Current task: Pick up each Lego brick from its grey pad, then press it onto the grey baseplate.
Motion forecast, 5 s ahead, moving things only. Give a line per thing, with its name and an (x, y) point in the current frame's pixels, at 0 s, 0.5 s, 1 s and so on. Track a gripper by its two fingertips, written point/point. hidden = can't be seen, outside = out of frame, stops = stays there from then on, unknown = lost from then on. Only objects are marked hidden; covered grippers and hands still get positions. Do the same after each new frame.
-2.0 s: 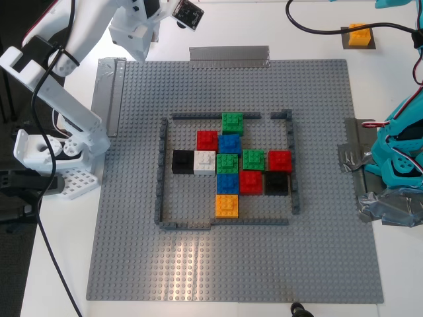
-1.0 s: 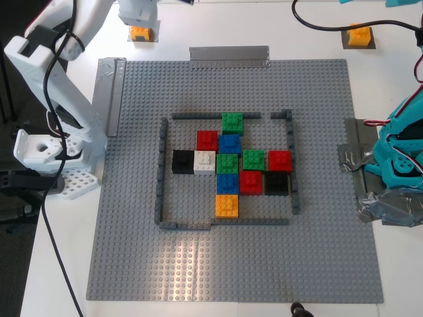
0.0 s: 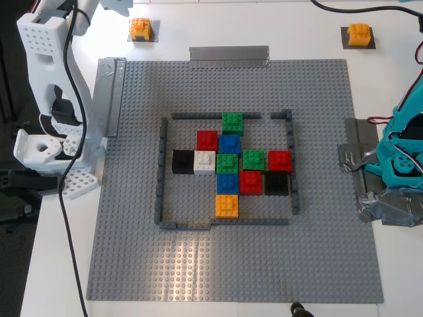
orange Lego brick: (140, 30) (140, 30) (140, 30) (140, 30) (140, 30) (141, 30) (141, 26) (145, 19) (154, 52) (164, 84) (172, 110)
robot's left gripper: outside (397, 14)/outside (378, 23)/(378, 8) (373, 23)/(373, 9) (368, 31)/(367, 18) (365, 30)/(364, 17) (361, 34)/(359, 21) (360, 33)/(359, 20) (360, 38)/(359, 25) (362, 34)/(361, 26) (364, 33)/(364, 28)
robot's right gripper: (128, 16)/(129, 2) (132, 31)/(134, 15) (140, 37)/(142, 22) (141, 32)/(143, 16) (139, 33)/(141, 18) (139, 31)/(140, 25) (139, 30)/(140, 25) (141, 12)/(143, 6) (144, 41)/(149, 36) (150, 84)/(157, 82) (164, 112)/(171, 111)

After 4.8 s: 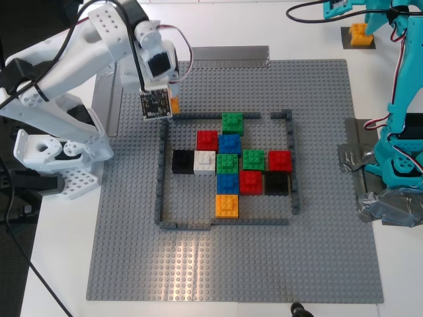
orange Lego brick: (169, 104) (177, 119) (183, 132) (184, 140) (183, 142) (184, 142) (187, 142) stops
orange Lego brick: (361, 35) (367, 17) (351, 15) (307, 63) (288, 143) (289, 190) (286, 204) (281, 209) (278, 209) (280, 209) (278, 206)
robot's left gripper: (364, 33)/(364, 27) (365, 32)/(364, 28) outside (306, 60)/(300, 56) (291, 135)/(284, 135) (298, 183)/(291, 182) (290, 196)/(282, 194) (283, 206)/(276, 204) stops
robot's right gripper: (160, 101)/(167, 100) (169, 120)/(176, 120) (175, 131)/(182, 131) (177, 138)/(184, 139) (174, 140)/(181, 140) (178, 141)/(184, 141) (181, 142)/(193, 141) (177, 135)/(188, 134) (164, 111)/(164, 111) (163, 61)/(163, 61) (142, 39)/(142, 38)

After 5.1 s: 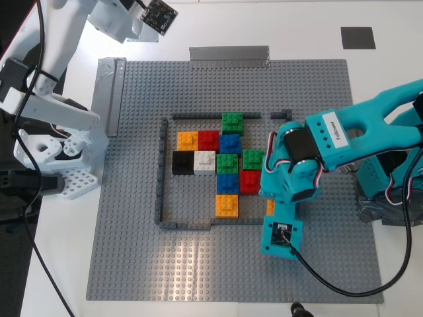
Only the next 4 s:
robot's left gripper: (283, 203)/(276, 202) (286, 199)/(280, 198) (285, 199)/(279, 198) (286, 199)/(279, 199) (286, 201)/(280, 200) (288, 200)/(276, 200) (298, 198)/(278, 197) (293, 191)/(272, 190) (296, 72)/(296, 72)
robot's right gripper: (138, 37)/(139, 36) (138, 35)/(138, 35) (147, 36)/(148, 36) (164, 36)/(164, 36) (154, 31)/(154, 31) (145, 23)/(145, 23) (144, 28)/(144, 28) stops

